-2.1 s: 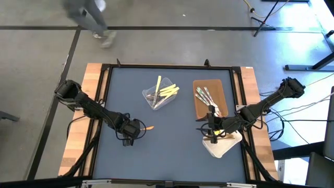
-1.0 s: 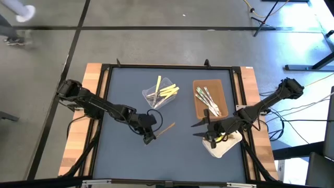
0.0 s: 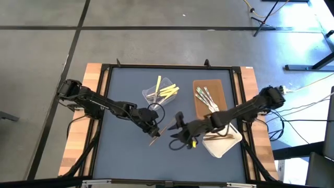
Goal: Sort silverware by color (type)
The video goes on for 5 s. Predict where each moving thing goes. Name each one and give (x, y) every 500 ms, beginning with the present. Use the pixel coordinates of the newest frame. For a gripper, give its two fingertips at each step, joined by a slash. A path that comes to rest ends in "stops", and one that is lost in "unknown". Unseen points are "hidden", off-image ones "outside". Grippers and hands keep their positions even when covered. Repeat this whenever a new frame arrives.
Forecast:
gold knife: (162, 131) (163, 132) (164, 133) (164, 134) (165, 134) (166, 134) (167, 133) (168, 133) (168, 130) (175, 125) (188, 120)
robot's left gripper: (159, 136)/(159, 136) (161, 136)/(161, 136) (163, 136)/(163, 136) (163, 136)/(163, 136) (163, 136)/(163, 136) (163, 136)/(163, 136) (164, 131)/(165, 132) (165, 115)/(166, 116) (144, 95)/(144, 97) (134, 103)/(133, 107) (132, 106)/(131, 110)
robot's right gripper: (172, 136)/(170, 130) (165, 136)/(163, 130) (165, 135)/(162, 129) (165, 135)/(162, 130) (164, 133)/(163, 131) (163, 133)/(163, 132) (164, 132)/(164, 132) (166, 133)/(166, 133) (166, 129)/(166, 129) (169, 124)/(169, 124) (181, 114)/(181, 114)

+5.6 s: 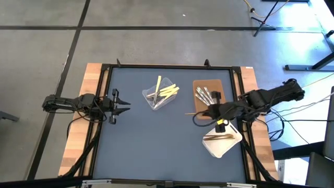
gold knife: (204, 113) (209, 120) (211, 124) (212, 128) (213, 134) (214, 137) (215, 138) (215, 138) (214, 137) (217, 136) (218, 136)
robot's right gripper: (202, 114)/(202, 114) (207, 123)/(207, 123) (206, 126)/(206, 126) (207, 128)/(207, 128) (210, 136)/(210, 136) (213, 139)/(213, 139) (214, 139)/(213, 138) stops

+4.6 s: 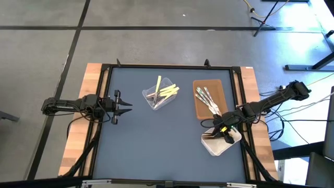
robot's right gripper: (213, 138)/(212, 135) (213, 138)/(213, 136) (218, 132)/(217, 130) (219, 121)/(219, 121) (222, 109)/(222, 109) (216, 113)/(216, 113) (210, 110)/(210, 110) (213, 107)/(213, 107) (215, 107)/(215, 107) (211, 109)/(211, 109) (210, 109)/(210, 109)

